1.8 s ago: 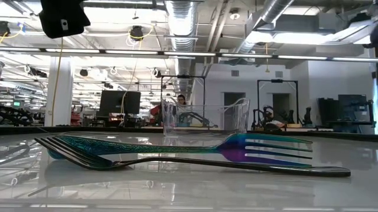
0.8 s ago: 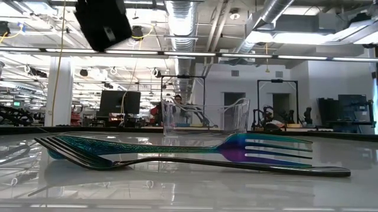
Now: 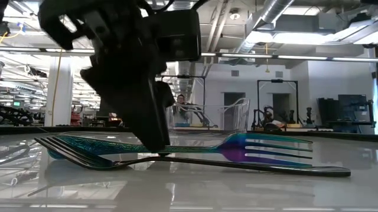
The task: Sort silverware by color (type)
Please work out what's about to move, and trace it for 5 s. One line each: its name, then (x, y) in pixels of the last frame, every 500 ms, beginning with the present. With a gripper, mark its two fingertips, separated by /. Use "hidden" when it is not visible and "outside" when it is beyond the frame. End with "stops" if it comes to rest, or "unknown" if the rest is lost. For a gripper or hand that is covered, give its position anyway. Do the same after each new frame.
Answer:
iridescent rainbow fork: (182, 149) (197, 148) hidden hidden hidden hidden hidden hidden hidden hidden hidden
thin silver fork: (78, 132) (78, 132) (78, 132) (78, 132) (78, 132) (78, 132) (78, 132) (78, 132) (78, 132) (78, 132) (77, 124)
robot's left gripper: (176, 149)/(169, 145) (165, 160)/(164, 160) (172, 46)/(172, 46) outside outside outside outside (99, 63)/(98, 61) (89, 116)/(91, 117) (72, 132)/(74, 135) (73, 132)/(73, 132)
robot's right gripper: outside outside outside (328, 17)/(328, 18) (286, 19)/(286, 20) (281, 22)/(281, 24) (295, 14)/(295, 15) outside (313, 1)/(312, 3) (282, 9)/(282, 10) (286, 4)/(286, 6)

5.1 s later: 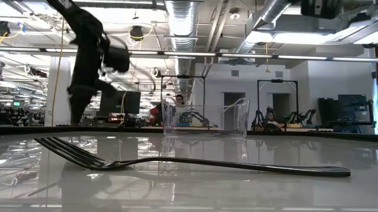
dark silver fork: (188, 161) (188, 161) (188, 161) (188, 161) (188, 161) (188, 161) (188, 161) (188, 161) (184, 120) (204, 51) (201, 80)
thin silver fork: (77, 122) (154, 62) (196, 85) (200, 128) (199, 131) stops
robot's left gripper: (75, 124)/(75, 124) (151, 67)/(151, 67) (195, 81)/(195, 81) (196, 88)/(198, 89) (189, 39)/(187, 31) (195, 21)/outside (198, 81)/(196, 69) (180, 162)/(174, 168) (176, 130)/(176, 130) (194, 51)/(194, 51) (191, 87)/(191, 87)
robot's right gripper: (292, 1)/(292, 2) outside outside outside outside outside outside outside (376, 4)/(373, 6) outside (295, 0)/(295, 2)

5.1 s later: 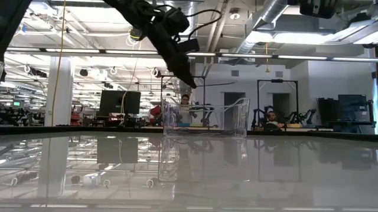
dark silver fork: (200, 86) (202, 118) (203, 130) stops
robot's left gripper: (194, 88)/(194, 88) (196, 85)/(199, 85) (166, 9)/(167, 3) (107, 5)/(107, 3) (86, 18)/(86, 18) (95, 34)/(95, 34) (89, 44)/(89, 44) (75, 88)/(75, 88) (61, 105)/(61, 105) (67, 105)/(67, 105) (99, 61)/(99, 61)
robot's right gripper: (293, 2)/(293, 4) (288, 3)/(288, 5) outside outside (275, 24)/(274, 24) (287, 51)/(287, 51) (291, 67)/(291, 68) (292, 74)/(291, 76) (294, 83)/(293, 84) (295, 86)/(294, 87) (295, 86)/(294, 87)

